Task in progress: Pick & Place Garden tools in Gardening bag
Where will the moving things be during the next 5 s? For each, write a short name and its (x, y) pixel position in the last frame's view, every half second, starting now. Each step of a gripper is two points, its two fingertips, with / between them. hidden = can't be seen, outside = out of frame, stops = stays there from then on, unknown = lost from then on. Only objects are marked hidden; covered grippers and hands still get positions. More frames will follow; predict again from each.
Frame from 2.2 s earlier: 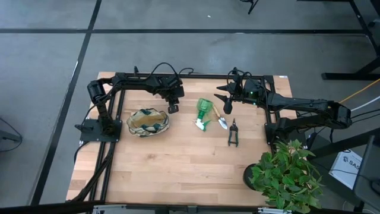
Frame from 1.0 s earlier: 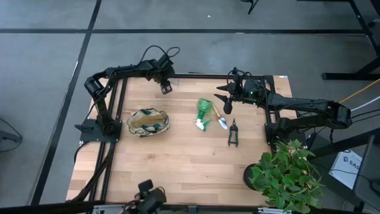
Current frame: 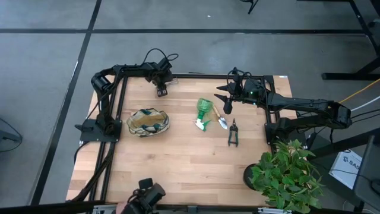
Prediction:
small hand rake: (167, 81) (169, 84) (172, 87) (174, 85) (176, 78) (178, 71) (170, 85) (163, 99) (160, 105) (158, 109) (157, 113)
robot's left gripper: (162, 84)/(163, 88) (164, 89)/(165, 91) (167, 92)/(168, 94) (172, 89)/(173, 91) (174, 80)/(175, 82) (177, 73)/(177, 75) (170, 85)/(171, 87) (161, 100)/(162, 102) (159, 110)/(160, 113) (156, 112)/(157, 114) (153, 115)/(154, 117)

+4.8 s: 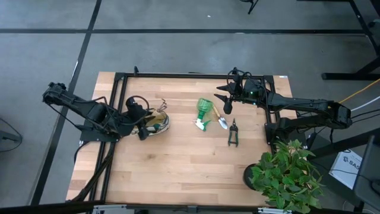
small hand rake: (157, 111) (156, 115) (152, 119) hidden hidden hidden hidden hidden hidden hidden hidden
robot's left gripper: (154, 114)/(155, 116) (151, 118)/(152, 120) (144, 120)/(145, 122) (144, 119)/(144, 121) (142, 120)/(143, 123) (143, 119)/(145, 124) (154, 118)/(156, 123) (177, 134)/(176, 140) (191, 138)/(190, 144) (196, 129)/(195, 134) (195, 123)/(195, 127)

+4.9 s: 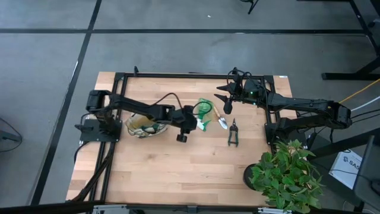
green spray bottle: (203, 113) (203, 113) (203, 113) (203, 113) (201, 113) (200, 114) (188, 111) (175, 109) (162, 111) (148, 120) (142, 124)
robot's left gripper: (196, 125)/(195, 129) (195, 118)/(194, 123) (196, 117)/(195, 124) (196, 121)/(196, 125) (197, 126)/(197, 126) (195, 125)/(195, 125) (186, 119)/(186, 119) (173, 119)/(173, 119) (157, 127)/(157, 127) (141, 136)/(141, 136) (136, 138)/(136, 138)

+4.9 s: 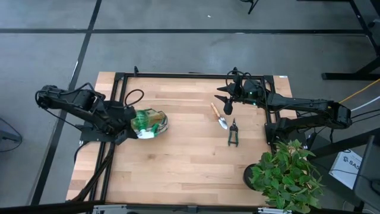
green spray bottle: (142, 124) (140, 123) (141, 126) (141, 128) (140, 131) (138, 136) (137, 140) (138, 139) stops
patterned gardening bag: (147, 123) (147, 123) (146, 124) (146, 126) (145, 129) (144, 131) stops
robot's left gripper: (137, 138)/(137, 138) (136, 137)/(136, 137) (137, 140)/(137, 140) (136, 142)/(136, 142) (137, 140)/(137, 141) (136, 135)/(134, 138) (137, 130)/(136, 133) (132, 131)/(133, 133) (133, 129)/(134, 131) (146, 123)/(146, 125) (158, 141)/(157, 143)

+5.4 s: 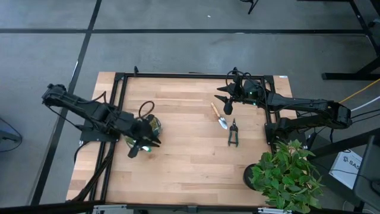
patterned gardening bag: (143, 133) (143, 133) (143, 133) (142, 133) (138, 135) (134, 137) stops
robot's left gripper: (161, 144)/(160, 146) (157, 149)/(156, 152) (151, 145)/(149, 152) (145, 143)/(143, 151) (140, 140)/(138, 145) (135, 141)/(134, 144) (134, 140)/(134, 147) (138, 134)/(138, 141) (156, 108)/(158, 114) (191, 111)/(191, 117) (202, 110)/(203, 115)

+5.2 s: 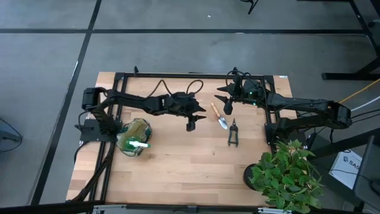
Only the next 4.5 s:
wooden-handled trowel: (220, 117) (220, 117) (220, 117) (220, 117) (220, 117) (220, 117) (219, 117) (218, 117) (216, 117) (211, 117)
robot's left gripper: (206, 111)/(206, 117) (209, 108)/(210, 113) (214, 106)/(216, 111) (217, 116)/(217, 121) (212, 107)/(213, 112) (216, 102)/(214, 107) (218, 107)/(217, 111) (213, 113)/(212, 117) (211, 116)/(211, 118) (200, 118)/(200, 120)

